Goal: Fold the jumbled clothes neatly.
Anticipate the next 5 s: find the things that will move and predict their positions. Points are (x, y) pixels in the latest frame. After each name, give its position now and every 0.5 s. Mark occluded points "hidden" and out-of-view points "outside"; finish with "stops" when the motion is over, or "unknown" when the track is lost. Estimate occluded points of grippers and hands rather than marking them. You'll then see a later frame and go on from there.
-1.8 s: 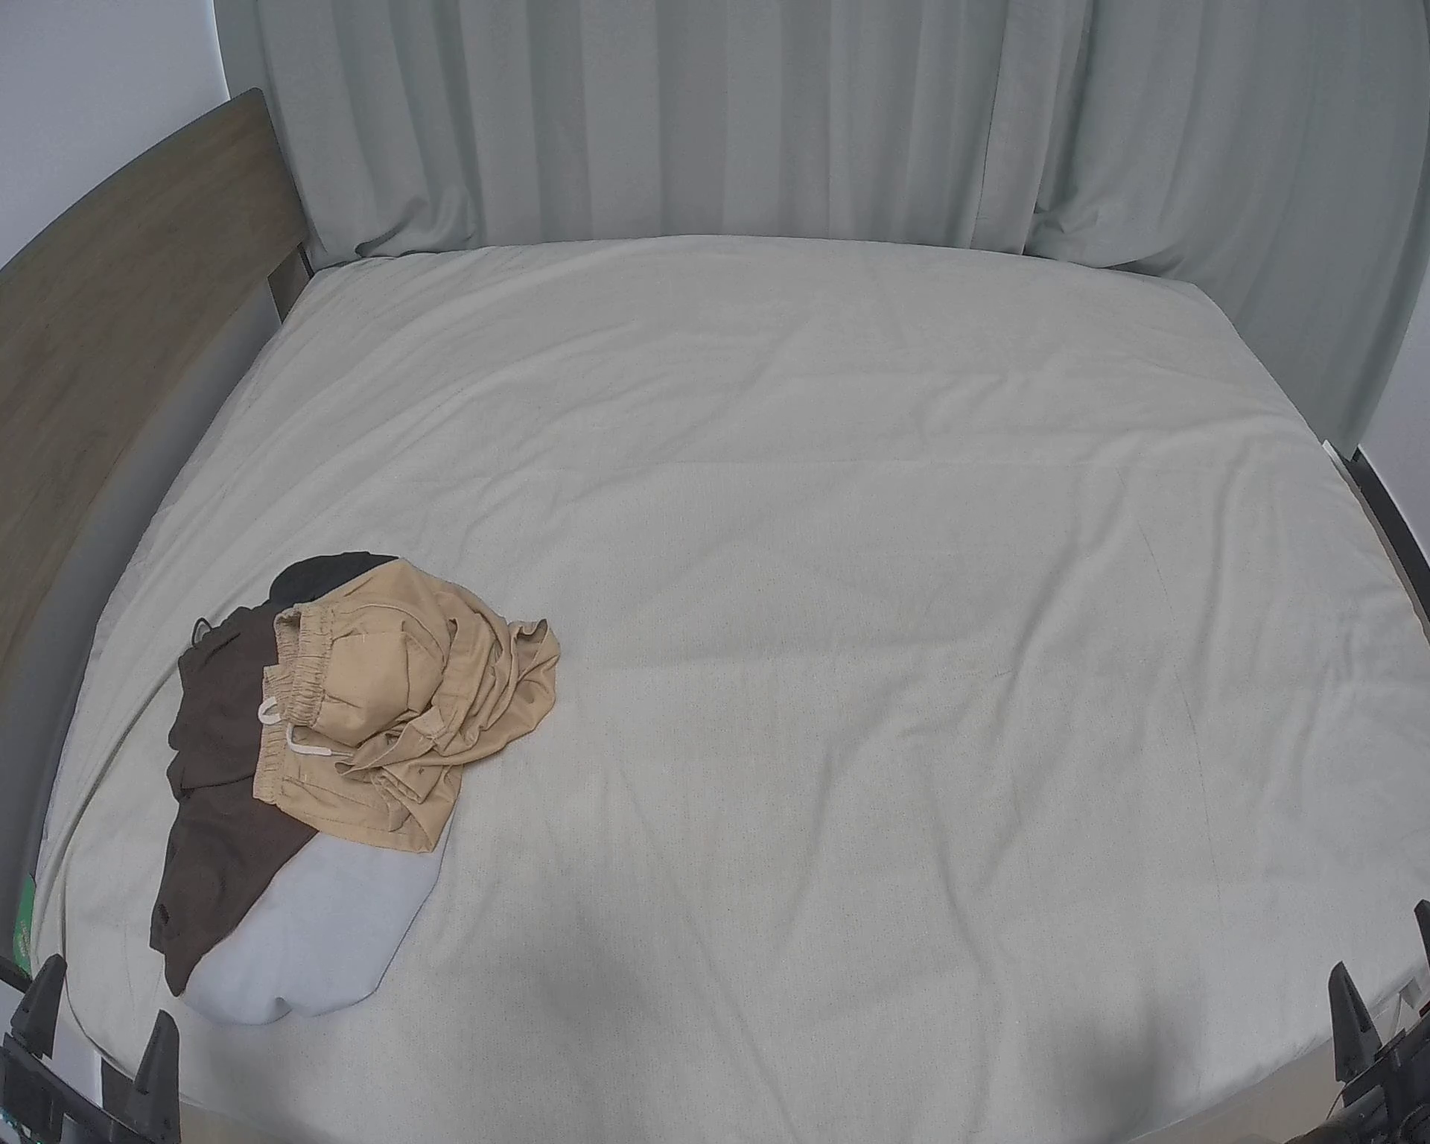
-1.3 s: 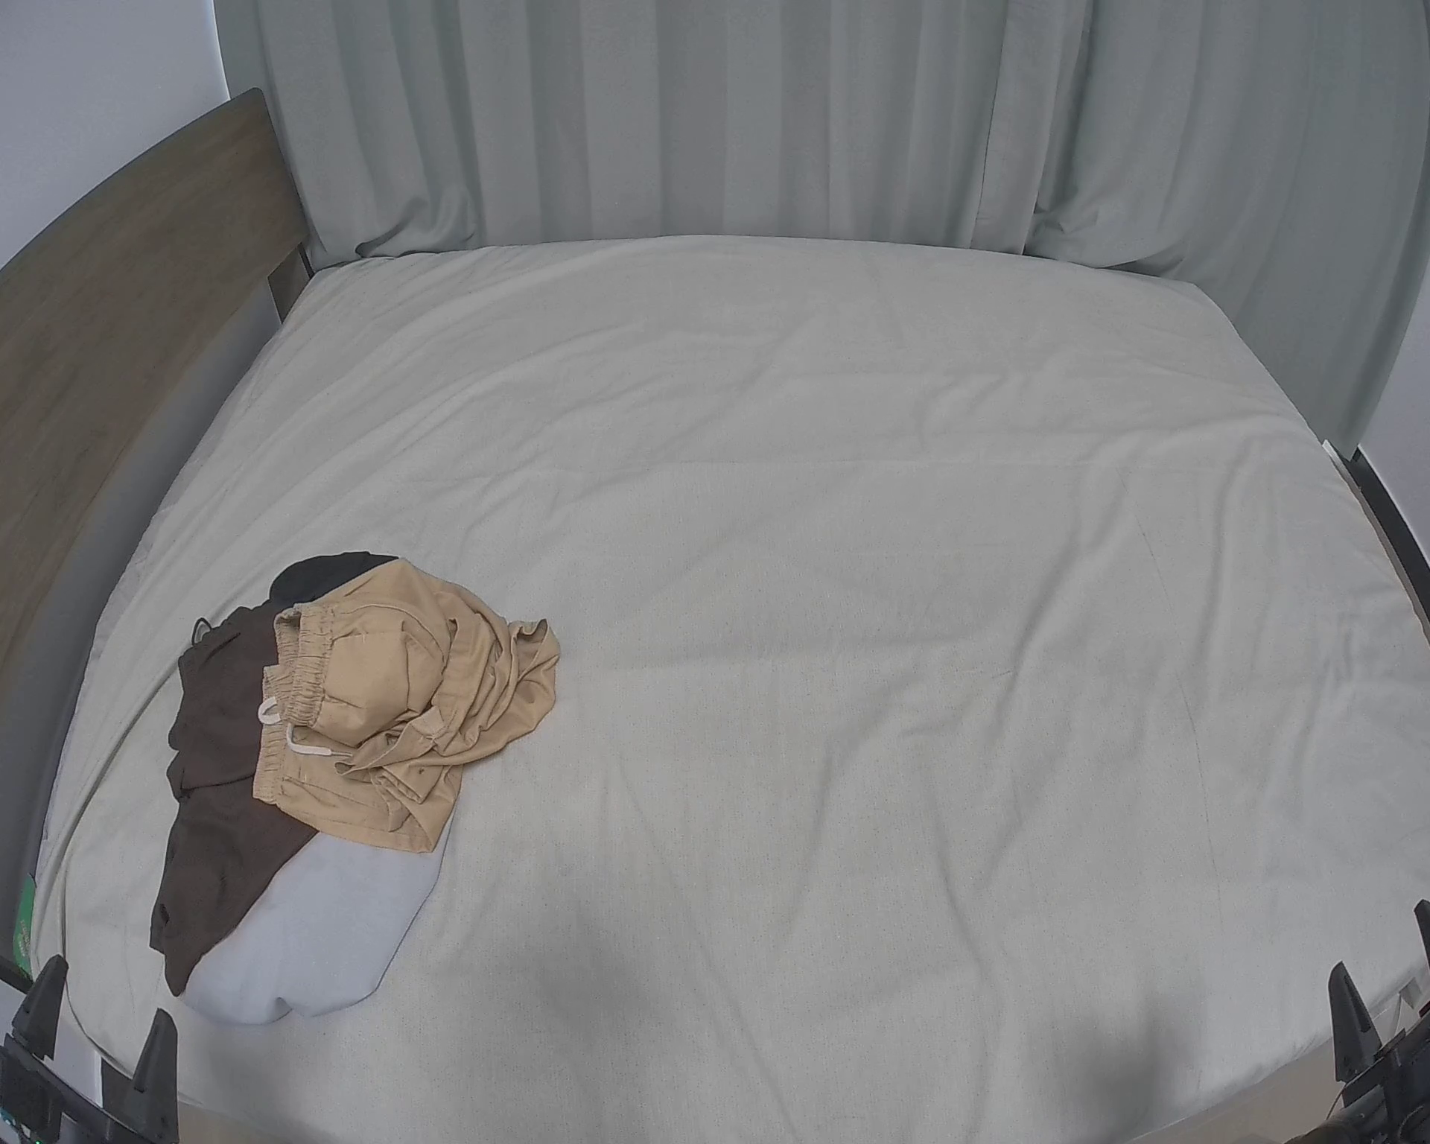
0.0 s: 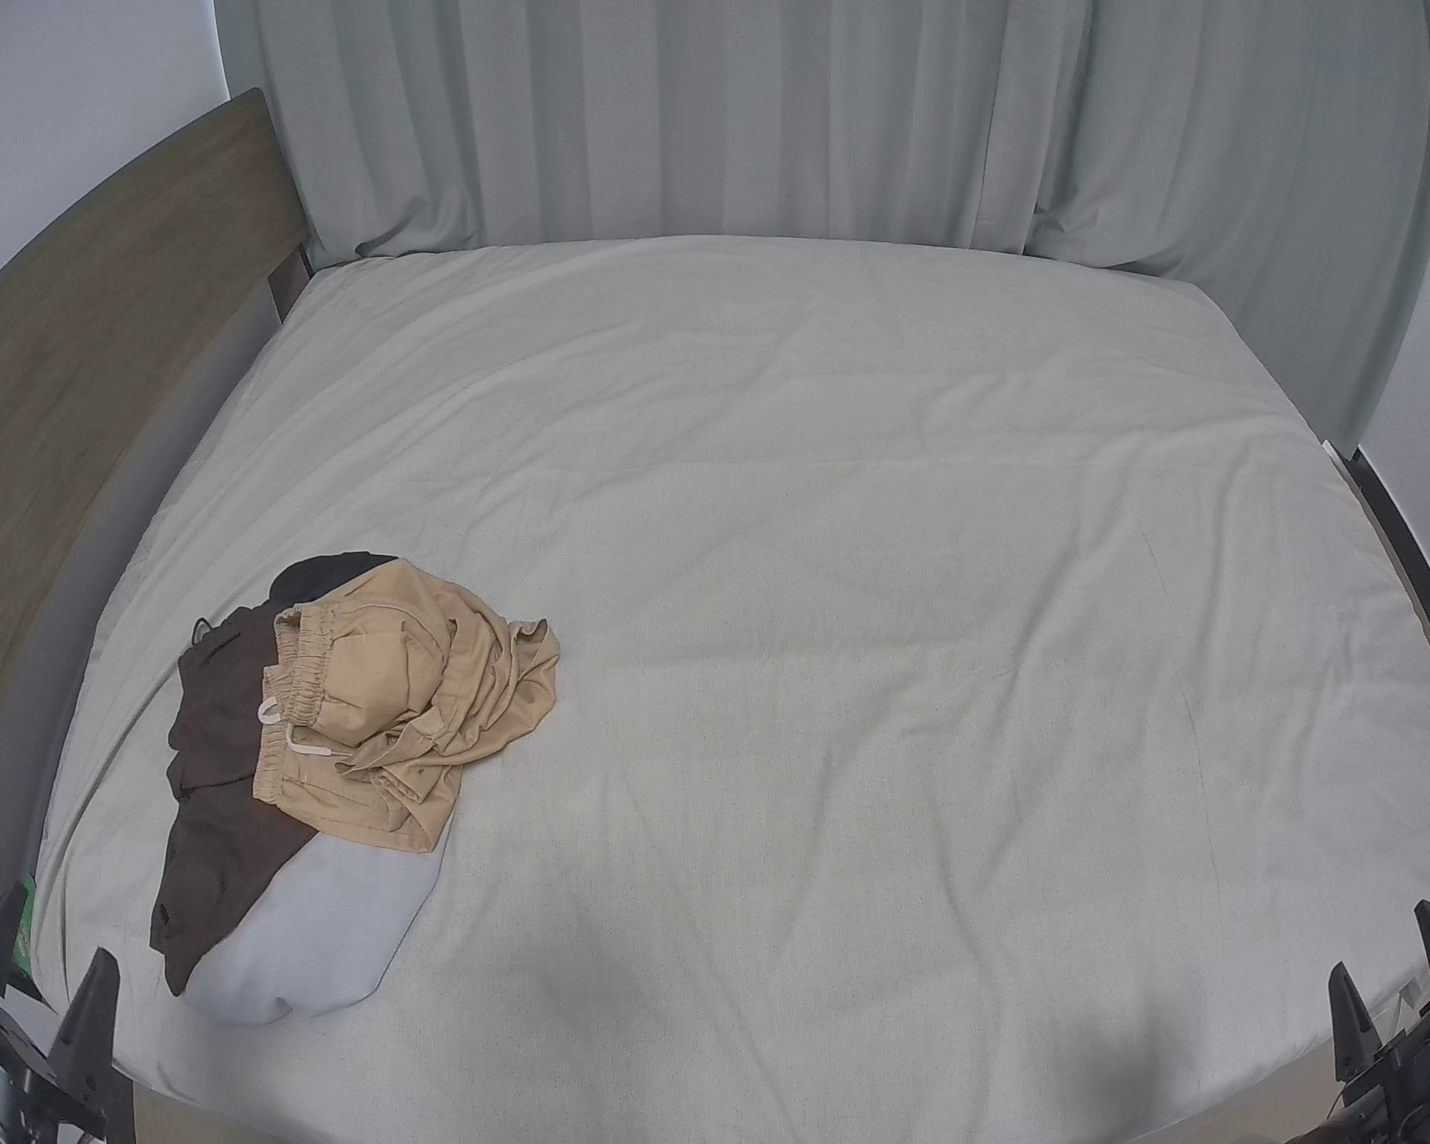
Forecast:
robot's left gripper: (47, 951) (54, 840) (114, 736) (150, 713) (186, 676) (230, 643) (260, 629) (286, 637) (305, 640) (329, 636) (335, 636)

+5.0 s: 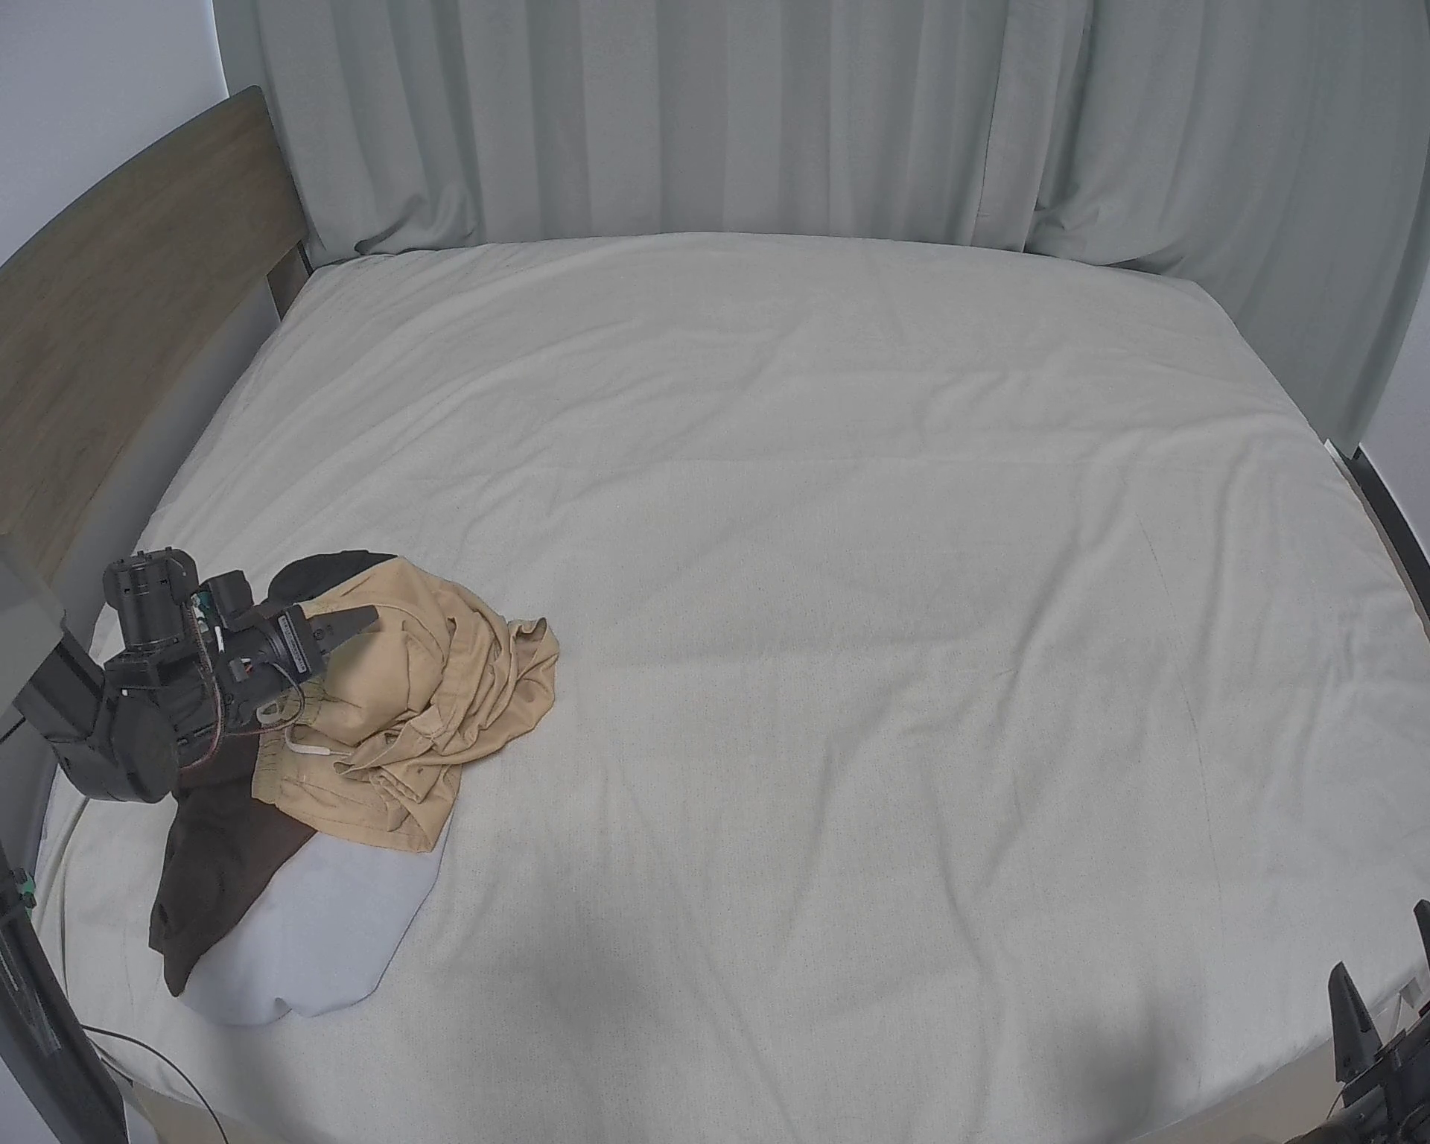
tan drawstring shorts: (402, 702) (404, 701) (406, 700) (409, 701) (416, 706) (431, 708) (464, 700) (487, 682) (483, 684) (545, 710) (702, 730)
robot's left gripper: (335, 636) (333, 648) (326, 643) (337, 608) (359, 614) (367, 612) (368, 572) (335, 511) (239, 399) (339, 540) (619, 615)

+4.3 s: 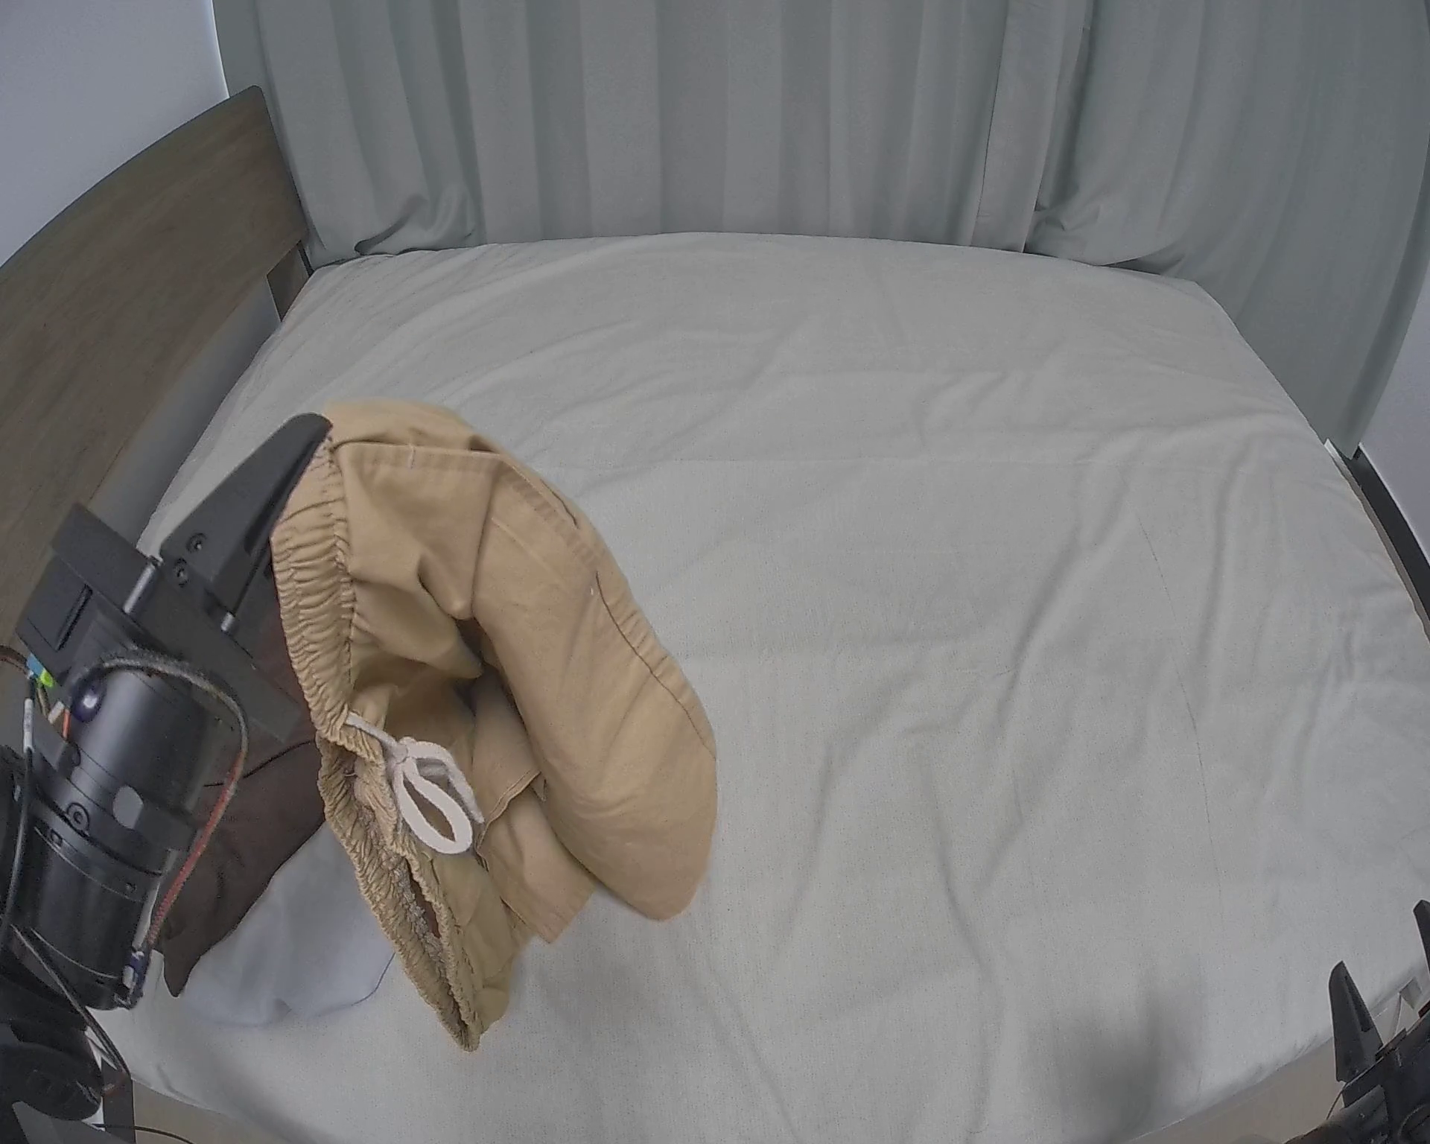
tan drawstring shorts: (483, 702) (639, 722) (795, 742) (1175, 670) (809, 809) (782, 840) (778, 849) (774, 857) (770, 860) stops
robot's left gripper: (283, 485) (468, 613) (916, 637) (1090, 278) (708, 526) (586, 676) (522, 741) (465, 771) (440, 770) (438, 774) (440, 782)

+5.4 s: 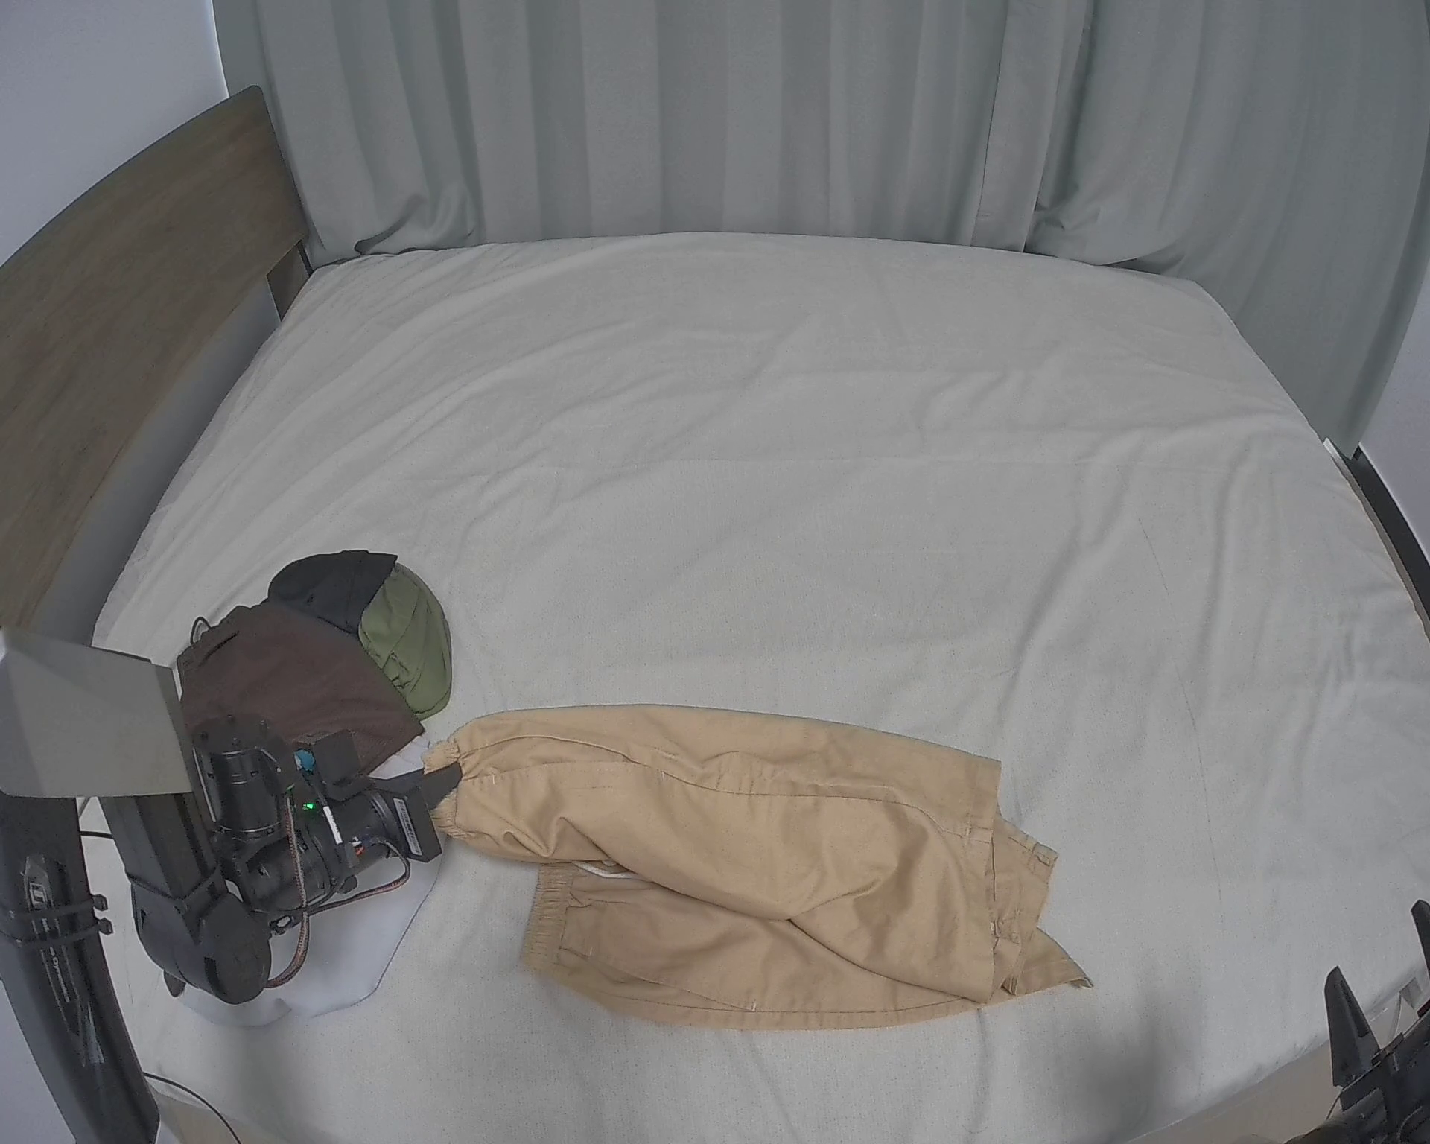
robot's right gripper: (1391, 960) (1390, 961) (1393, 958) outside (1362, 880) (1235, 839) (1139, 782) (1073, 779) (1028, 787) (1001, 829) (985, 828)

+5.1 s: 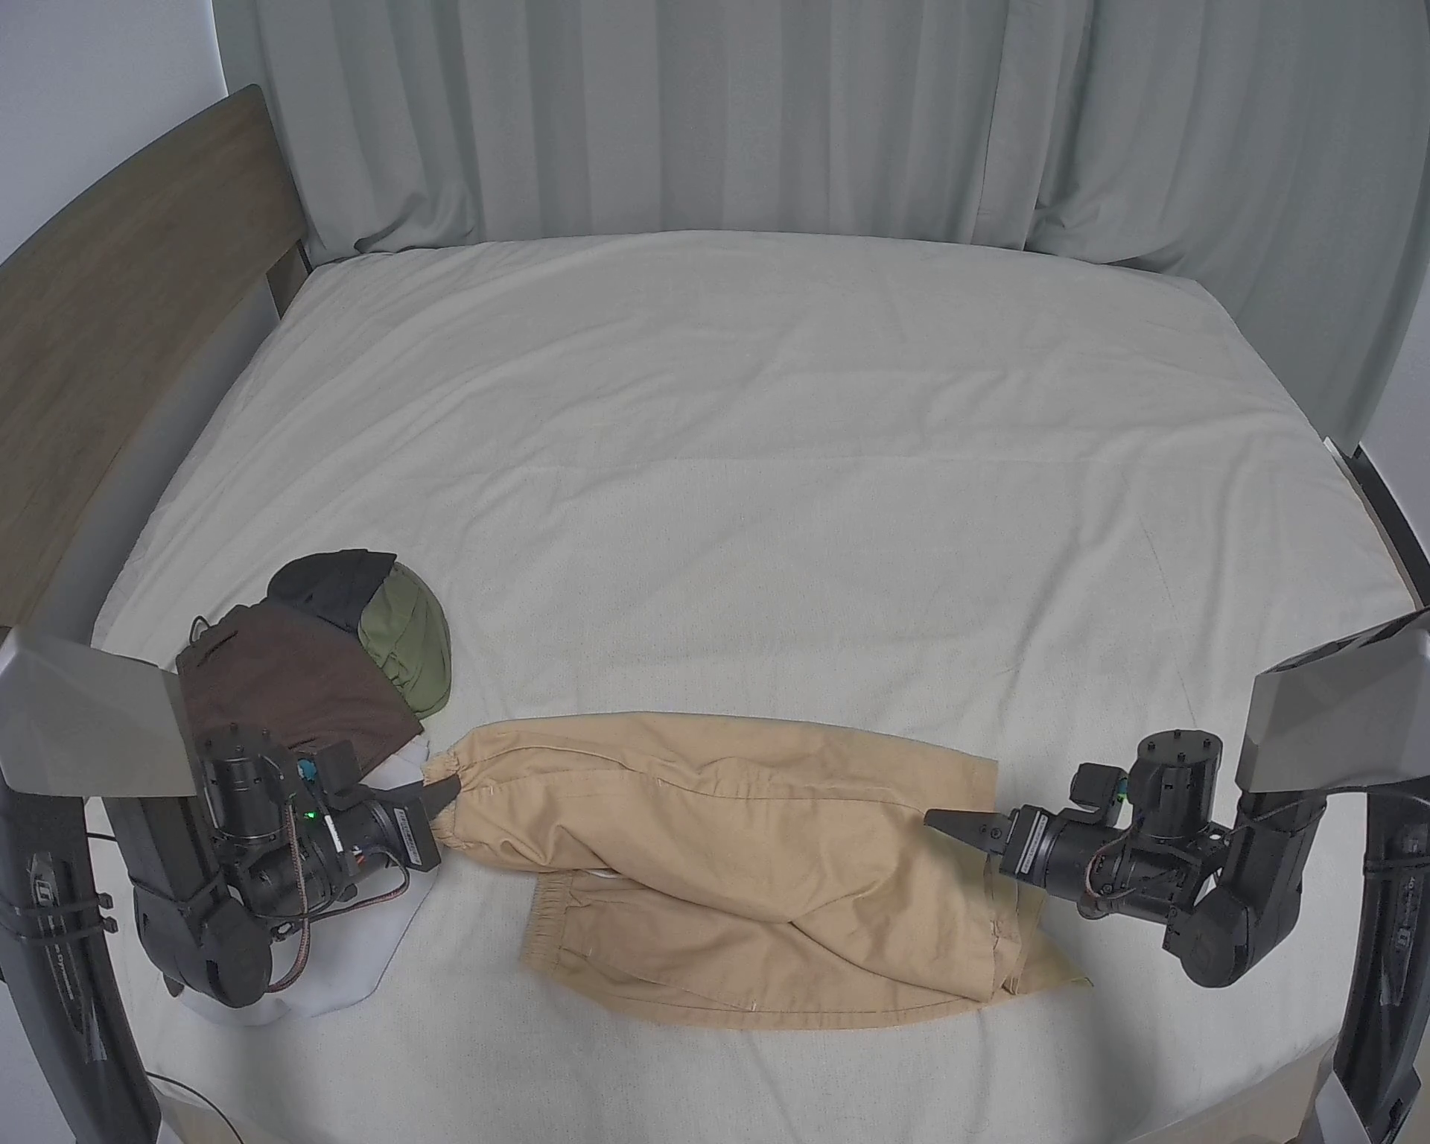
robot's right gripper: (982, 831) (980, 828) (1004, 811) (1017, 804) (1007, 798) (977, 796) (961, 800) (955, 800) (956, 793) (960, 797) (960, 815)

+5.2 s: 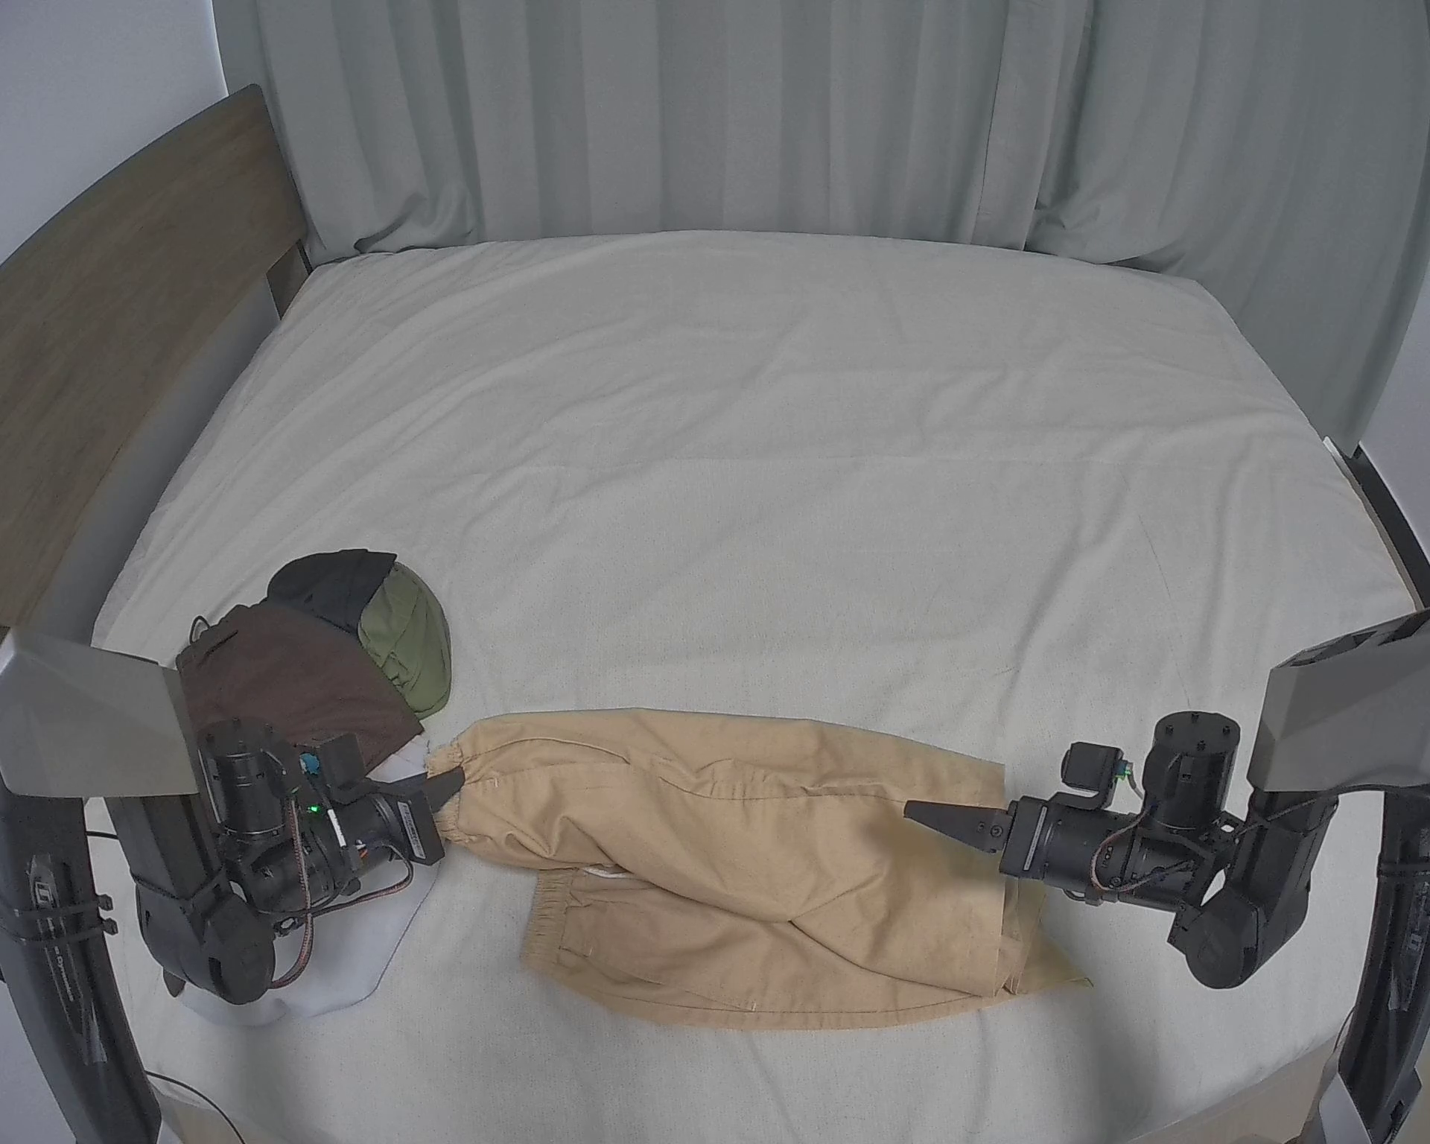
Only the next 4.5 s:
tan drawstring shorts: (766, 865) (762, 861) (755, 842) (750, 820) (746, 811) (745, 807) (749, 798) (754, 789) (760, 780) (760, 775)
robot's left gripper: (441, 786) (440, 779) (434, 730) (414, 672) (398, 653) (396, 656) (397, 655) (396, 658) (395, 657) (387, 647)
robot's right gripper: (960, 816) (962, 811) (978, 764) (1000, 711) (1005, 694) (1006, 677) (1029, 650) (1052, 628) (1080, 602) (1093, 596)

